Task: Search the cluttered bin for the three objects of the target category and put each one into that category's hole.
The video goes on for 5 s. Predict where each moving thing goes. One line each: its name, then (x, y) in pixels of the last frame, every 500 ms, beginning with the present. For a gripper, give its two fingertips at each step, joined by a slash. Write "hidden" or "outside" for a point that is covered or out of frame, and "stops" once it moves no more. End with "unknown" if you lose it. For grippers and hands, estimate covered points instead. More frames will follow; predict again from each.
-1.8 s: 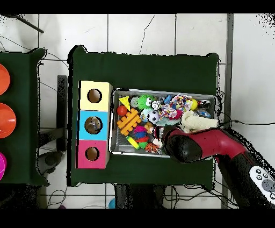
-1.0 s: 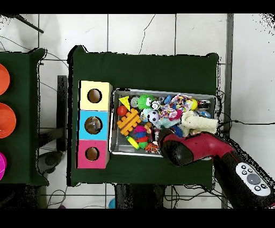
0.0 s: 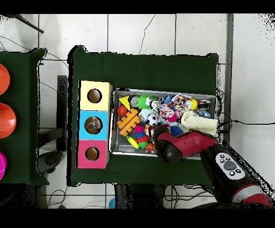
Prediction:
light blue cloth: (156, 121) (156, 120) (159, 119) (158, 117) (147, 114) (134, 115) (132, 117) (138, 117) stops
small soccer ball: (152, 120) (152, 118) (141, 108) (133, 109) (131, 109) (132, 109) (132, 109) (132, 109) hidden hidden hidden
multicolored rope bundle: hidden hidden (164, 131) (163, 129) (159, 127) stops
gripper: (155, 122)/(155, 122) (156, 122)/(156, 122) (158, 126)/(158, 126) (156, 125)/(156, 125) (146, 121)/(146, 121) (131, 123)/(131, 123) (129, 125)/(129, 125) (134, 125)/(138, 126) (134, 125)/(144, 127) (143, 125)/(152, 127) (161, 129)/(169, 132)

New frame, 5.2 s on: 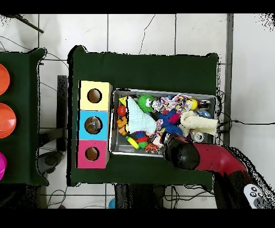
gripper: (168, 134)/(176, 137) (168, 140)/(176, 141) (161, 141)/(169, 142) (157, 138)/(165, 139) (157, 138)/(165, 139) (157, 138)/(165, 138) (160, 138)/(168, 139) (163, 136)/(171, 136) (163, 132)/(171, 133) (164, 129)/(173, 130) (165, 129)/(173, 131)

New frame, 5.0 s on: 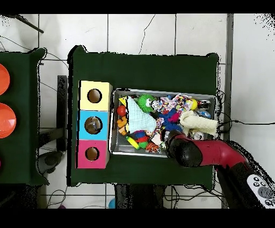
gripper: (165, 129)/(173, 131) (164, 128)/(172, 129) (161, 127)/(169, 128) (156, 122)/(164, 122) (154, 122)/(162, 122) (158, 121)/(158, 121) (158, 121)/(158, 121) (155, 123)/(155, 123) (149, 127)/(149, 127) (144, 124)/(144, 124) (146, 125)/(146, 125)

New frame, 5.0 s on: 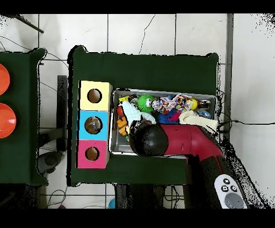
gripper: (145, 125)/(146, 125) (142, 125)/(151, 127) (143, 125)/(152, 127) (152, 124)/(161, 126) (162, 129)/(170, 132) (162, 132)/(170, 134) (160, 132)/(168, 134) (157, 135)/(165, 136) (155, 136)/(162, 136) (152, 134)/(160, 134) (149, 128)/(157, 128)

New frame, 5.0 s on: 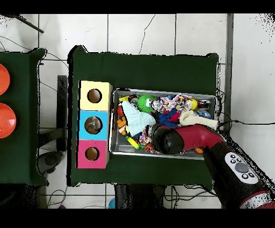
multicolored knotted rope toy: (174, 102) (174, 102) (173, 98) (173, 94) (172, 92) (171, 88) (172, 83) stops
gripper: (149, 125)/(157, 126) (156, 112)/(164, 113) (157, 98)/(165, 99) (158, 89)/(166, 89) (161, 87)/(170, 88) (170, 86)/(170, 86) (172, 87)/(172, 87) (172, 87)/(172, 87) (169, 86)/(177, 87) stops

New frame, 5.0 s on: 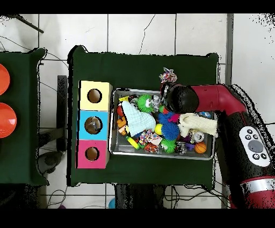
gripper: (168, 87)/(176, 88) (165, 87)/(173, 88) (163, 87)/(172, 87) (163, 87)/(172, 87) (164, 86)/(172, 86) (165, 84)/(174, 85) (164, 85)/(173, 85) stops

